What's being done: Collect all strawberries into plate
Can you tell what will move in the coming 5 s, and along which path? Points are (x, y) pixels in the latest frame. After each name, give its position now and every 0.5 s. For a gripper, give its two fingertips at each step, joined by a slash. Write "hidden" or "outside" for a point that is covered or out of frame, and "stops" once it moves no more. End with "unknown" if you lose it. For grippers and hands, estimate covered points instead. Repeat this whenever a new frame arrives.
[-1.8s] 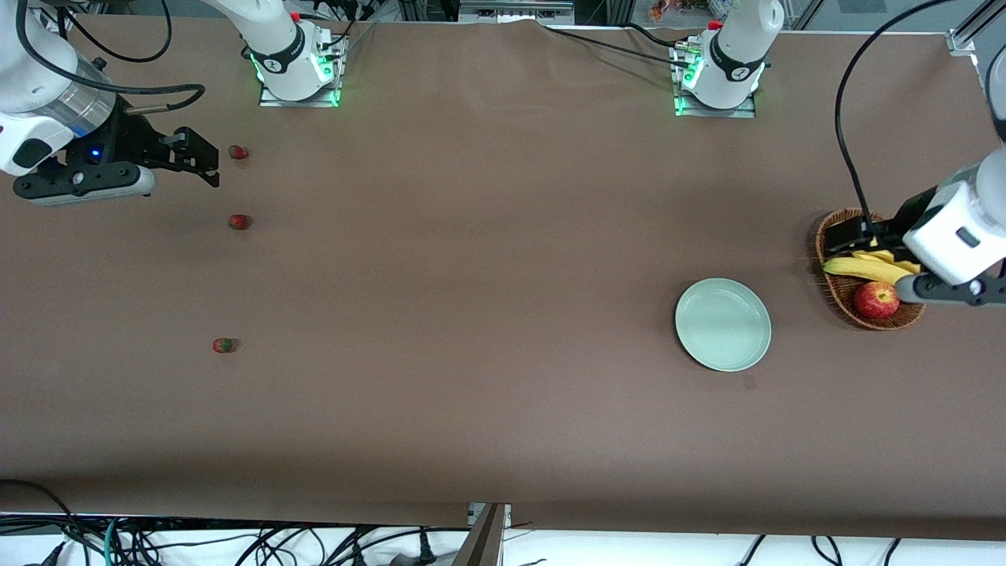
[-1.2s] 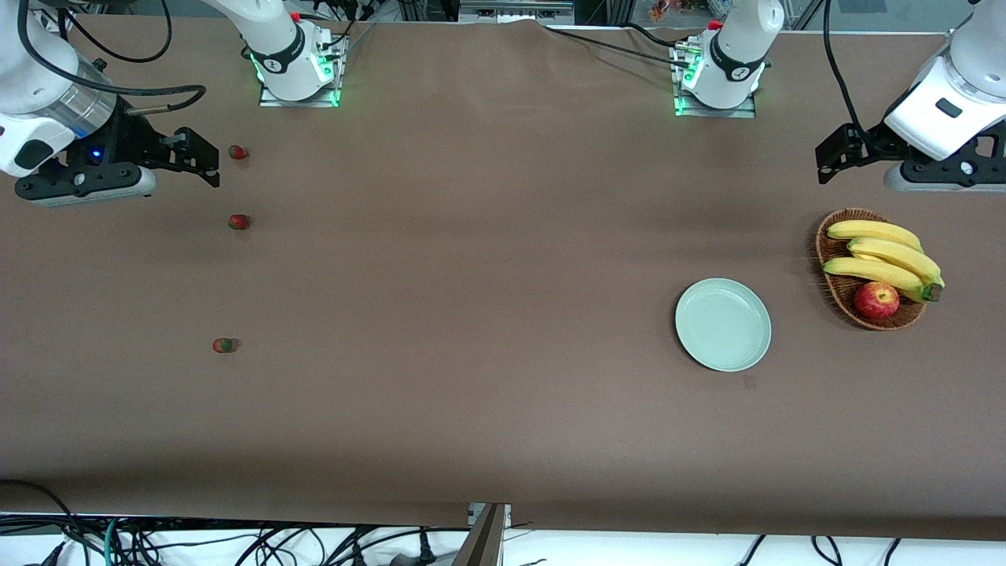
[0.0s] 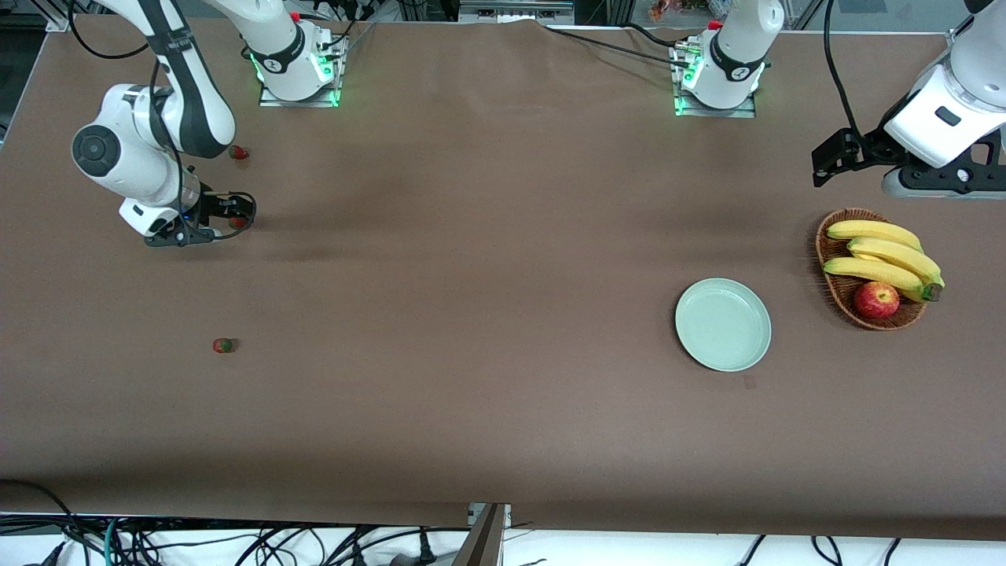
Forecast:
red strawberry: (239, 222) (239, 222) (239, 222) (244, 232) (310, 251) (452, 264) (558, 261) (583, 263) (607, 265) hidden hidden
robot's left gripper: (816, 182)/(881, 183) (815, 181)/(880, 183) (812, 178)/(876, 180) (812, 177)/(876, 179) (813, 177)/(877, 179) (813, 177)/(878, 179) (815, 178)/(879, 179) (815, 178)/(879, 179) (756, 194)/(815, 201) (648, 252)/(694, 260) (605, 265)/(644, 273)
robot's right gripper: (206, 222)/(247, 219) (206, 221)/(242, 218) (216, 218)/(243, 216) (226, 223)/(239, 222) (293, 255)/(307, 256) (443, 265)/(455, 271) (571, 250)/(583, 256) (549, 255)/(579, 273) (414, 258)/(455, 274) (255, 234)/(296, 240) (213, 175)/(247, 184)

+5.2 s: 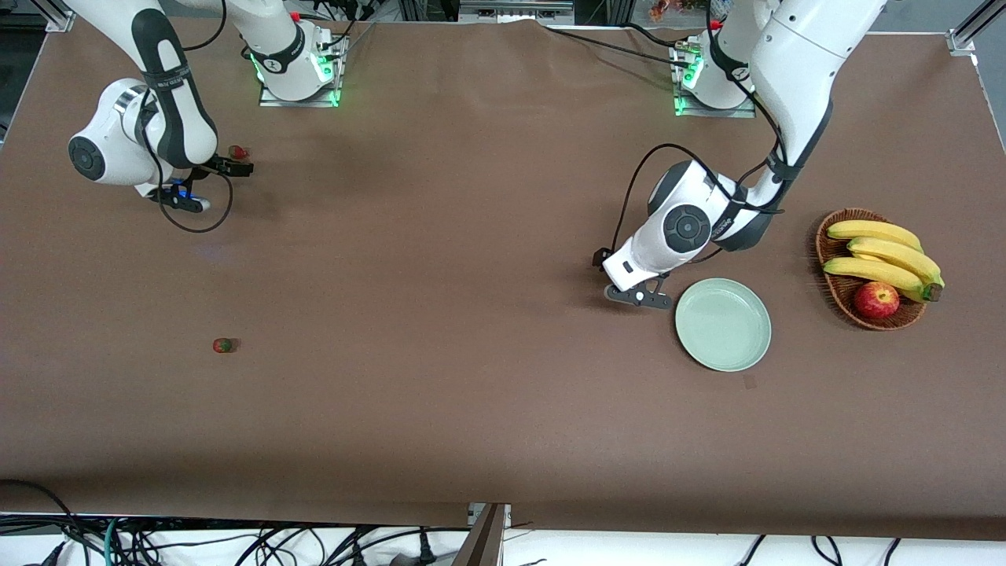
red strawberry: (237, 152) (237, 152) (237, 152) (237, 152) (234, 160) (240, 228) (381, 266) (515, 289) (582, 281) (594, 283) hidden
robot's left gripper: (602, 267)/(639, 274) (608, 268)/(621, 271) (619, 266)/(633, 269) (700, 291)/(714, 299) (714, 319)/(724, 331) (722, 316)/(747, 348) (735, 280)/(773, 311) (715, 269)/(762, 285) (708, 269)/(753, 283) (679, 265)/(725, 278) (594, 265)/(636, 273)
robot's right gripper: (215, 158)/(248, 167) (217, 144)/(246, 153) (222, 145)/(242, 150) (227, 146)/(238, 149) (224, 155)/(235, 158) (229, 227)/(243, 229) (366, 274)/(380, 277) (508, 288)/(521, 293) (569, 264)/(590, 277) (458, 292)/(497, 311) (274, 323)/(318, 326)

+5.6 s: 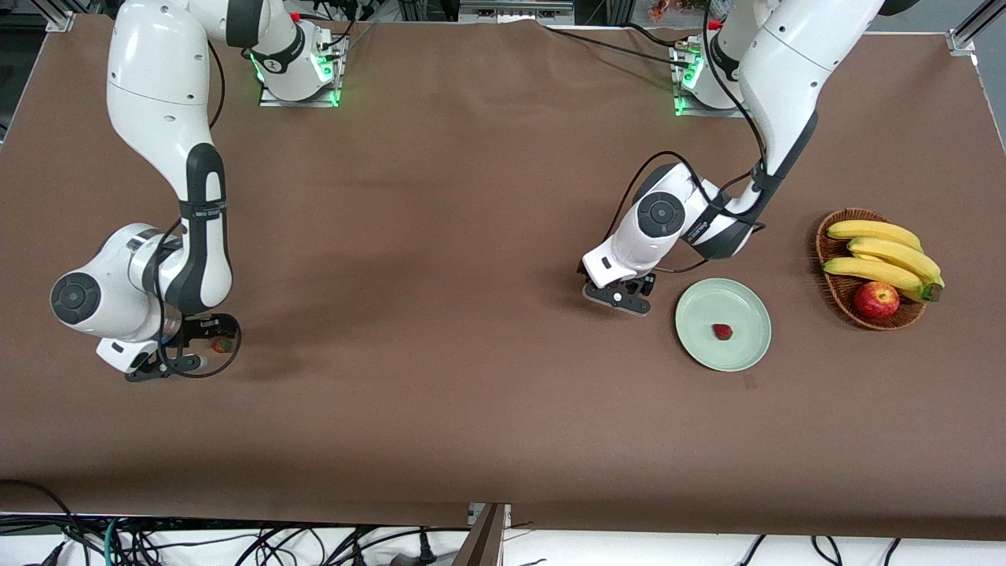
red strawberry with green cap: (225, 344) (225, 344) (231, 347) (383, 334) (520, 307) (597, 270) (613, 256) hidden hidden hidden hidden
robot's left gripper: (589, 279)/(627, 291) (594, 284)/(614, 291) (613, 287)/(626, 292) (682, 291)/(695, 298) (727, 301)/(738, 310) (715, 296)/(737, 314) (678, 282)/(716, 306) (607, 246)/(649, 256) (578, 228)/(617, 236) (584, 235)/(611, 242) (603, 252)/(617, 255)
robot's right gripper: (185, 342)/(228, 334) (208, 345)/(233, 340) (223, 350)/(238, 347) (359, 354)/(375, 355) (531, 306)/(545, 310) (584, 272)/(611, 281) (507, 304)/(546, 318) (340, 264)/(390, 277) (187, 166)/(247, 174) (158, 168)/(219, 171) (165, 182)/(226, 184)

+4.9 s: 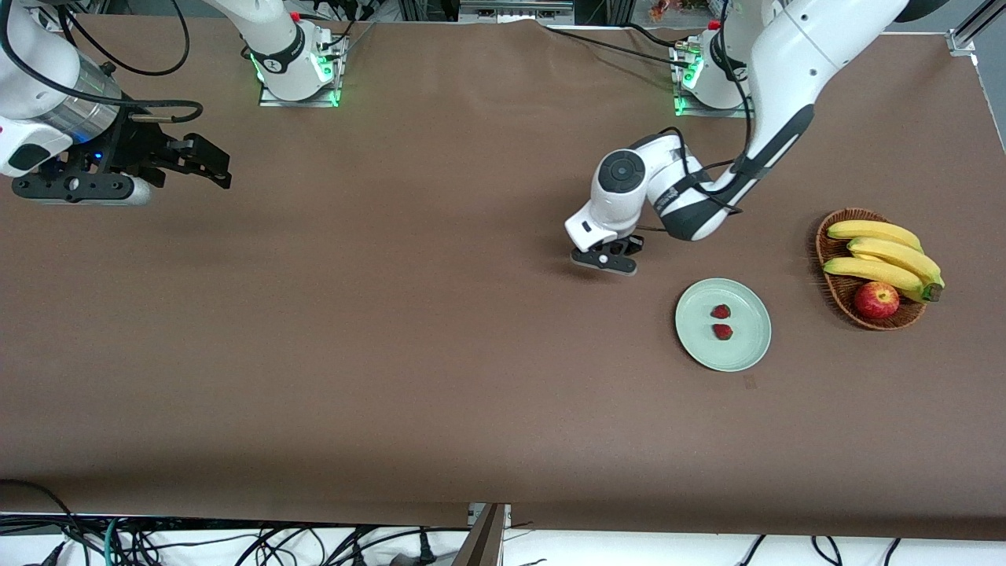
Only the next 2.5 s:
robot's left gripper: (599, 249)/(612, 252) (649, 268)/(664, 274) (704, 294)/(716, 304) (694, 295)/(723, 321) (731, 295)/(777, 325) (811, 282)/(872, 308)

